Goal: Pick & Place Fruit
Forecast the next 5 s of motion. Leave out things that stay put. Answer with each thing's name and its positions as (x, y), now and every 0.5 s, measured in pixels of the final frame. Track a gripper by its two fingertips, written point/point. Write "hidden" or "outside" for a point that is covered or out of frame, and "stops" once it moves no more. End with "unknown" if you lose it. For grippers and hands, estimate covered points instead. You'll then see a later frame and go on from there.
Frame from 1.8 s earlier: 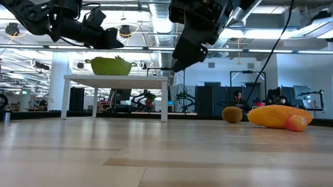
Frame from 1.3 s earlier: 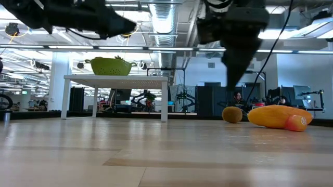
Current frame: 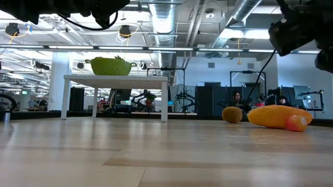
red-orange peach: hidden hidden hidden hidden hidden (226, 68) (154, 24) (143, 0) (141, 1) (141, 3) (141, 4)
robot's left gripper: (129, 0)/outside (129, 0)/outside (129, 1)/outside (129, 1)/outside (129, 2)/outside (129, 2)/outside (129, 3)/outside outside outside outside outside
robot's right gripper: outside outside outside outside outside (193, 67)/(190, 75) (146, 19)/(145, 26) outside outside/(135, 1) outside/(135, 5) outside/(136, 5)

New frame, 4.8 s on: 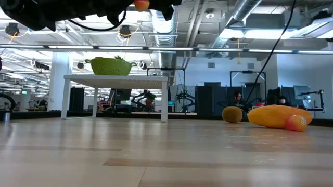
red-orange peach: (142, 4) (140, 4) (139, 5) (131, 18) (117, 42) (110, 52) (105, 57) stops
large orange mango: (279, 116) (279, 116) (279, 116) (279, 116) (279, 116) (279, 116) (279, 116) (279, 116) (274, 116) (265, 116) (264, 116)
robot's left gripper: outside outside outside (132, 7)/(132, 7) (117, 38)/(118, 38) (117, 42)/(118, 42) (118, 39)/(123, 40) (137, 21)/(136, 16) (136, 27)/(134, 21) stops
robot's right gripper: outside/(136, 5) outside/(136, 5) (141, 0)/(141, 19) (157, 37)/(162, 52) (157, 35)/(161, 49) (157, 35)/(161, 49) (166, 39)/(170, 53) (224, 66)/(225, 72) (286, 94)/(282, 90) (294, 122)/(292, 116) (293, 130)/(291, 124)

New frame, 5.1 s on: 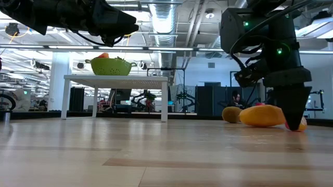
peach with sticker: (296, 123) (305, 125) (306, 125) (296, 125) (290, 126) hidden hidden hidden hidden (136, 0) (137, 0)
robot's left gripper: (138, 28)/(136, 22) (138, 28)/(136, 22) (138, 28)/(136, 22) (138, 28)/(136, 22) (138, 28)/(136, 22) (139, 25)/(136, 19) (138, 11)/(135, 12) (135, 5)/(133, 14) outside/(134, 3) outside/(138, 5) outside/(139, 4)
robot's right gripper: (293, 131)/(291, 124) (303, 131)/(299, 128) (310, 131)/(307, 127) (309, 130)/(307, 128) (262, 114)/(258, 119) outside/(168, 10) outside outside outside stops

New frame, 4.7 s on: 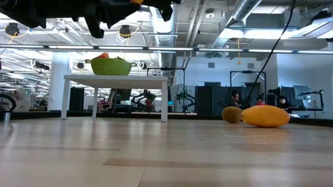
peach with sticker: (136, 0) (137, 0) (137, 0) (137, 0) (137, 0) hidden hidden hidden (109, 60) stops
robot's left gripper: outside/(139, 6) outside/(139, 1) outside/(139, 2) outside outside/(139, 0) (130, 28)/(134, 33) (117, 44)/(122, 47) (114, 46)/(121, 49) (114, 38)/(124, 42) outside (130, 32)/(116, 25)
robot's right gripper: outside/(135, 1) outside/(134, 0) outside/(134, 1) outside/(135, 2) (139, 2)/(140, 19) (175, 59)/(181, 70) (172, 57)/(177, 68) (170, 57)/(176, 68) (170, 57)/(176, 68) (176, 63)/(182, 72) (223, 79)/(224, 79)

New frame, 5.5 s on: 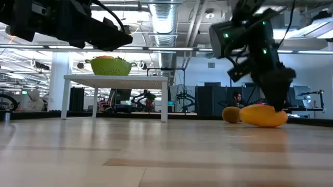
large orange mango: (263, 116) (253, 116) (240, 116) (227, 115) (225, 112) (226, 107) (215, 92) (196, 69) (177, 47) (172, 42) (170, 41)
robot's left gripper: (131, 40)/(117, 34) (133, 33)/(119, 26) (133, 32)/(120, 25) (134, 31)/(120, 24) (137, 29)/(126, 23) (140, 29)/(134, 26) (135, 34)/(124, 45) (149, 39)/(134, 61) (168, 30)/(155, 54) (172, 25)/(162, 46) (171, 26)/(162, 43)
robot's right gripper: (277, 111)/(271, 105) (272, 116)/(267, 108) (241, 120)/(240, 114) (233, 132)/(234, 128) (230, 127)/(231, 125) (233, 127)/(232, 128) (228, 84)/(221, 103) (209, 69)/(202, 89) (189, 47)/(182, 68) (179, 44)/(173, 64) (182, 44)/(175, 65)

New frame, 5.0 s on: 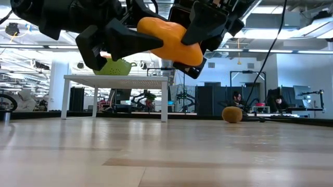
large orange mango: (170, 41) (165, 42) (152, 37) (124, 26) (112, 48) (107, 51) (104, 53) (102, 56) (100, 58) stops
robot's left gripper: (171, 26)/(162, 43) (171, 27)/(162, 40) (152, 24)/(153, 39) (119, 18)/(125, 26) (109, 41)/(115, 48) (103, 41)/(109, 49) (101, 42)/(108, 51) (103, 34)/(113, 44) (134, 7)/outside (139, 5)/outside (139, 4)/outside
robot's right gripper: (182, 44)/(175, 65) (194, 36)/(186, 67) (238, 87)/(236, 105) (224, 87)/(224, 105) (220, 86)/(219, 104) (218, 85)/(217, 103) (218, 85)/(216, 103) (216, 90)/(216, 104) (215, 97)/(220, 100) (221, 100)/(230, 103) (217, 100)/(231, 105)

